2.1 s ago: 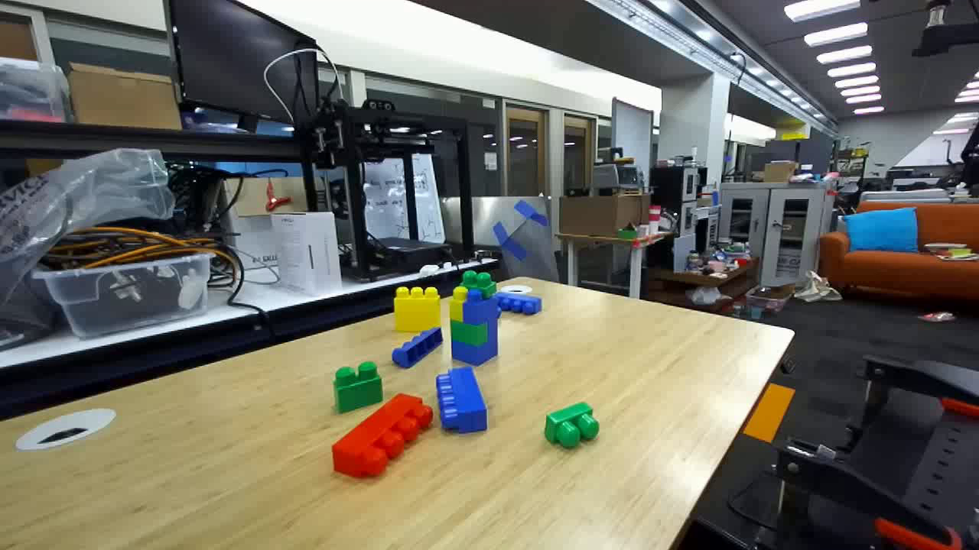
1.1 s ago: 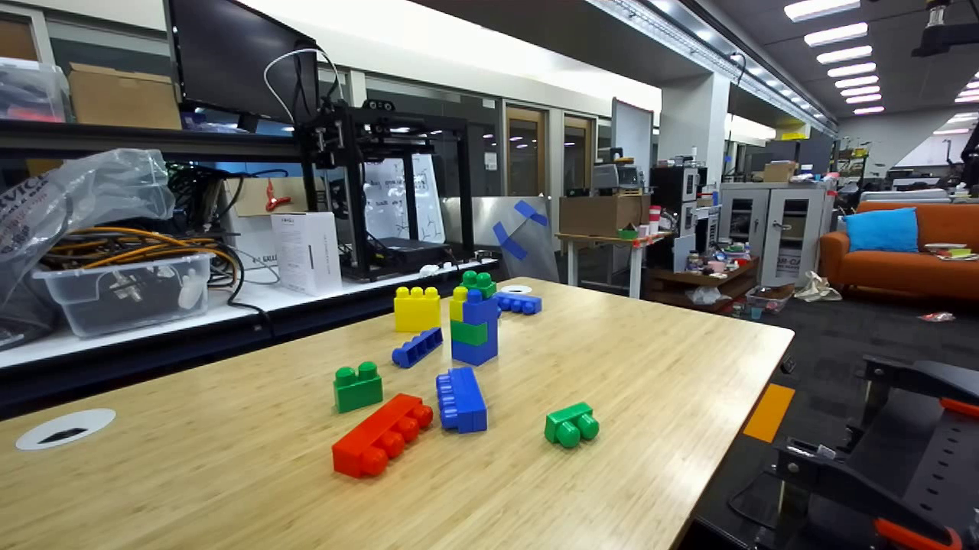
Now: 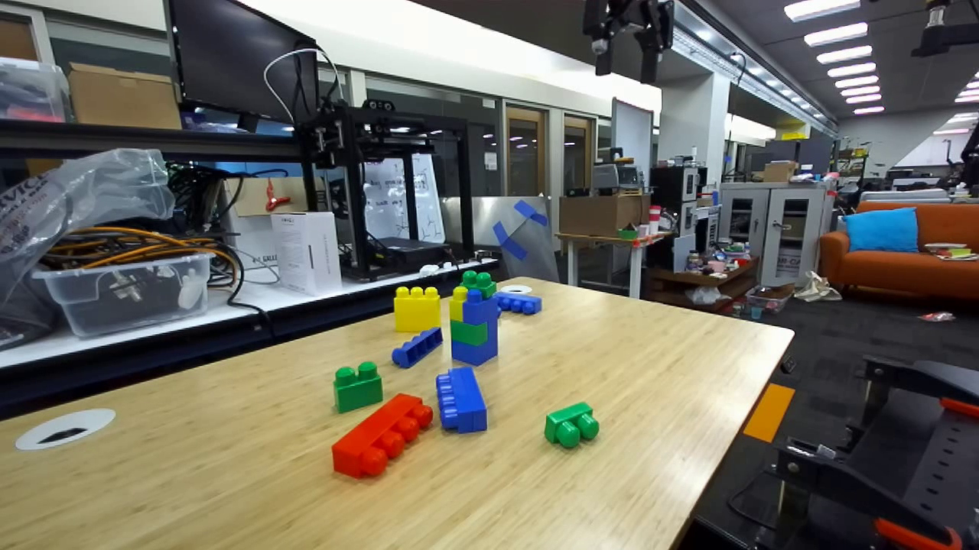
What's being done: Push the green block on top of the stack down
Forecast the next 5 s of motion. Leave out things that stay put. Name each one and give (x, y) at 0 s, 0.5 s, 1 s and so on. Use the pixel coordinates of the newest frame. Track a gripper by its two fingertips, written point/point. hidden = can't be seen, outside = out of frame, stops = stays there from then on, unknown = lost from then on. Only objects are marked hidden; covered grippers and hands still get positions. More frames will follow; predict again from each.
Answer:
gripper: (645, 82)/(605, 75) (601, 144)/(566, 139) (580, 191)/(546, 191) (577, 189)/(544, 191) (572, 222)/(540, 224) (537, 237)/(506, 240) (511, 234)/(481, 237) (484, 247)/(467, 249) (479, 254)/(478, 254) (480, 259)/(480, 260) (483, 267)/(483, 267)

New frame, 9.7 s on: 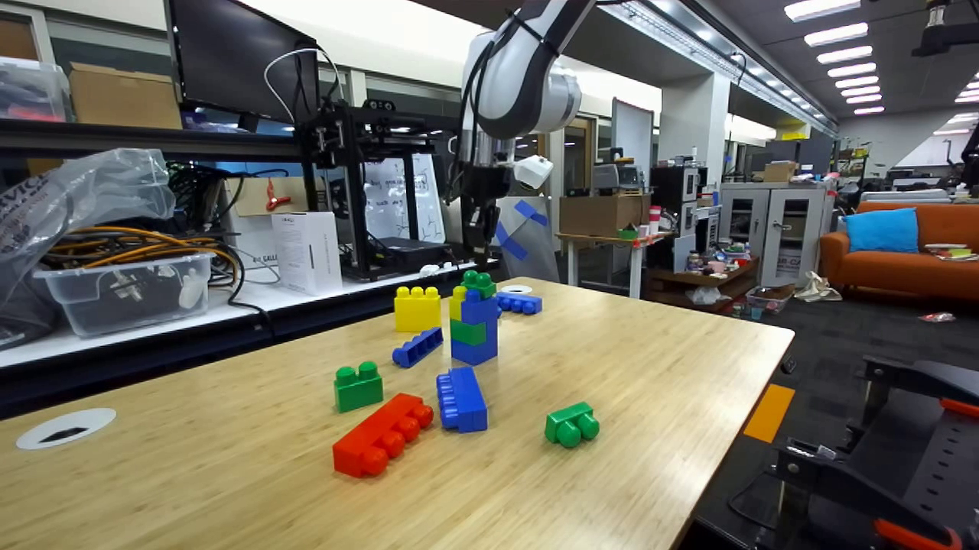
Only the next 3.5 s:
gripper: (481, 262)/(481, 262) (479, 271)/(479, 271) (477, 272)/(477, 272) (476, 272)/(476, 273) (475, 231)/(474, 231) (483, 177)/(483, 177) (501, 144)/(500, 144) (534, 148)/(534, 148)

